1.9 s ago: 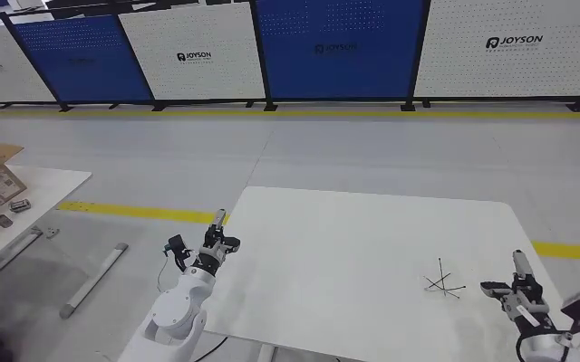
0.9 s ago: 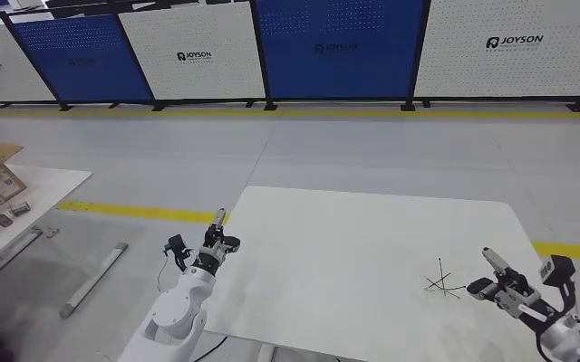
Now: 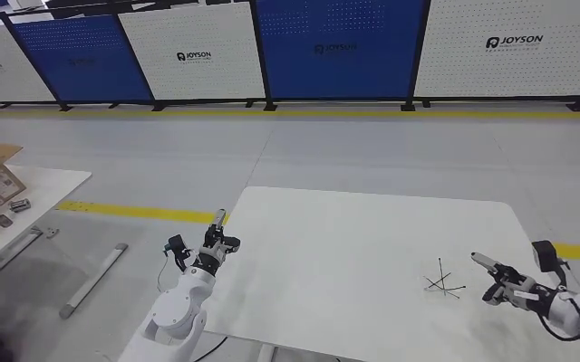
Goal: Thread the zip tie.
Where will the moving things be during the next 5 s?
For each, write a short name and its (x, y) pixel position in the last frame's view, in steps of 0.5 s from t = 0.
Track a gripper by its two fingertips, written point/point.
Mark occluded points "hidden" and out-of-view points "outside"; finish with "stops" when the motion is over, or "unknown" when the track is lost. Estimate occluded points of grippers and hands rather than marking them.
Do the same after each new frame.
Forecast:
robot's right gripper: (473, 254)/(485, 293) (473, 254)/(485, 293) (474, 254)/(486, 293) (479, 262)/(510, 289) (469, 273)/(507, 290) (455, 282)/(490, 288) (449, 278)/(482, 283) (440, 275)/(473, 285) (448, 280)/(479, 291) (454, 284)/(474, 294) (457, 284)/(468, 290)

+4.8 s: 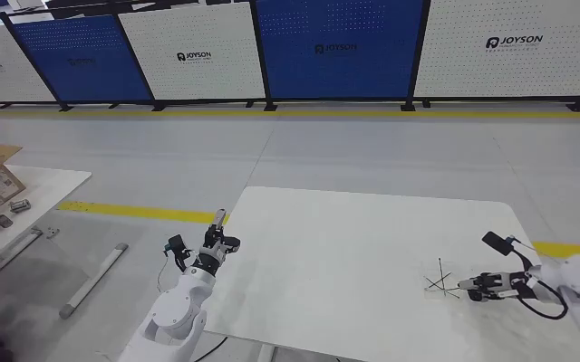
black zip tie: (445, 288) (446, 287) (447, 286) (453, 281) (459, 286) (453, 278) (444, 275) (429, 271) (412, 264) (399, 258) (399, 258)
robot's left gripper: (233, 237)/(222, 207) (233, 237)/(222, 207) (233, 237)/(222, 207) (233, 237)/(222, 207) (233, 237)/(222, 207) (233, 237)/(222, 207) (233, 237)/(222, 207) (233, 237)/(222, 207) (233, 237)/(222, 207) (233, 237)/(222, 207) (244, 239)/(235, 206)
robot's right gripper: (457, 285)/(468, 291) (457, 284)/(465, 288) (463, 285)/(463, 285) (475, 281)/(475, 281) (478, 288)/(478, 288) (478, 274)/(478, 274) (471, 277)/(471, 277) (430, 279)/(430, 279) (424, 277)/(424, 276) (418, 261)/(418, 261) (418, 261)/(418, 261)

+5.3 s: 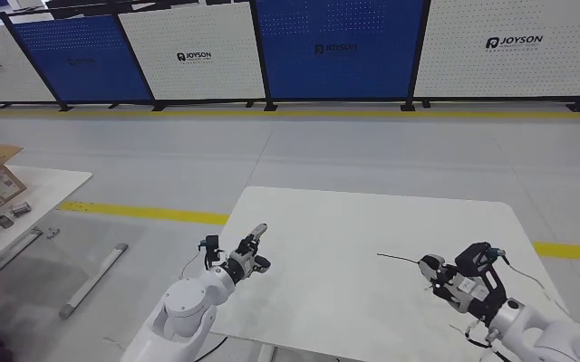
black zip tie: (399, 258) (393, 255) (375, 260) (361, 263) (362, 259) (362, 258) (359, 257) (348, 259) stops
robot's left gripper: (264, 259)/(265, 221) (268, 264)/(267, 225) (284, 281)/(281, 237) (284, 281)/(281, 237) (286, 281)/(282, 237) (308, 291)/(303, 243) (314, 292)/(307, 242) (327, 294)/(316, 241) (339, 293)/(327, 238) (344, 282)/(328, 230) (345, 261)/(340, 248)
robot's right gripper: (418, 261)/(418, 261) (412, 258)/(412, 258) (382, 264)/(383, 264) (375, 263)/(375, 262) (374, 258)/(375, 258) (374, 258)/(375, 258) (369, 257)/(369, 257) (357, 258)/(357, 258) (352, 260)/(352, 259) stops

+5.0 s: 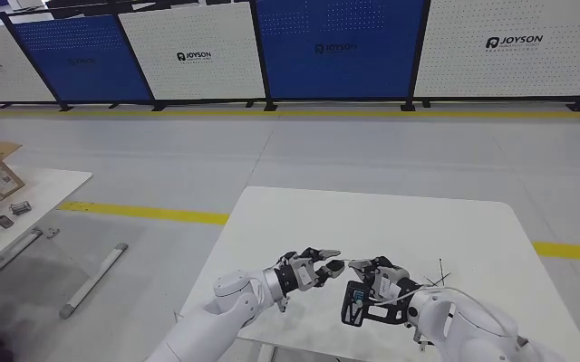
robot's left gripper: (345, 261)/(340, 248) (347, 263)/(343, 250) (345, 256)/(345, 255) (343, 257)/(343, 257) (337, 263)/(337, 263) (336, 259)/(336, 258) (339, 258)/(339, 258) (339, 256)/(339, 256) (340, 255)/(340, 255) (342, 259)/(342, 258) (345, 261)/(344, 261)
robot's right gripper: (352, 260)/(352, 259) (352, 260)/(352, 259) (352, 260)/(352, 259) (353, 277)/(364, 241) (374, 290)/(409, 242) (365, 294)/(397, 251) (359, 290)/(381, 265) (356, 282)/(370, 271) (357, 276)/(369, 270) (353, 273)/(359, 271) (353, 272)/(354, 272)

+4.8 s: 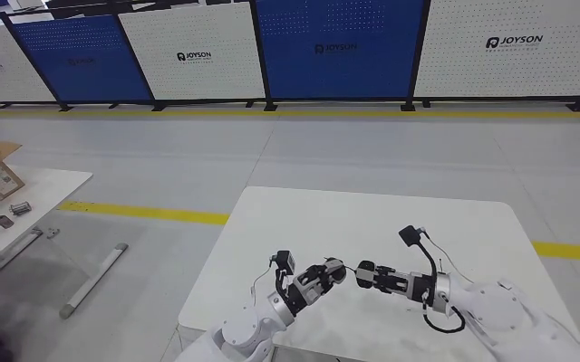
black zip tie: (343, 264) (343, 265) (343, 266) (343, 265) (343, 265) (343, 264) (338, 262) (334, 250) (326, 243) (326, 251) (331, 250)
robot's left gripper: (343, 260)/(343, 259) (345, 272)/(342, 255) (345, 276)/(337, 245) (348, 266)/(345, 253) (348, 264)/(347, 259) (347, 262)/(347, 261) (339, 256)/(339, 256) (335, 248)/(335, 248) (330, 237)/(330, 237) (329, 247)/(329, 247) (337, 244)/(337, 244)
robot's right gripper: (354, 272)/(354, 272) (357, 273)/(357, 273) (356, 275)/(356, 275) (355, 274)/(355, 274) (355, 274)/(355, 274) (355, 273)/(356, 273) (398, 268)/(403, 268) stops

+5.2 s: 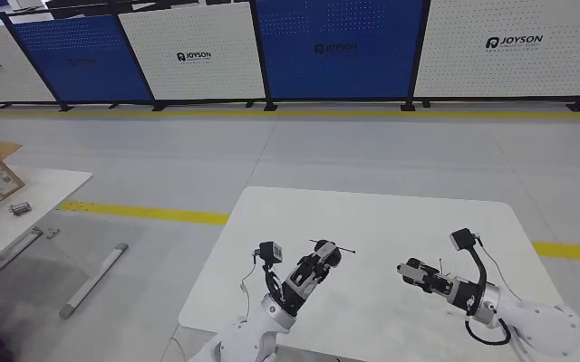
black zip tie: (332, 246) (340, 262) stops
robot's left gripper: (335, 241)/(335, 241) (343, 258)/(344, 258) stops
robot's right gripper: (399, 268)/(403, 268) (399, 268)/(403, 268) (397, 271)/(407, 268) (418, 278)/(444, 274) (425, 280)/(458, 281) (411, 274)/(451, 281) (419, 267)/(464, 279) (420, 273)/(467, 283) (420, 269)/(462, 279) (430, 274)/(456, 281) (427, 274)/(452, 281)

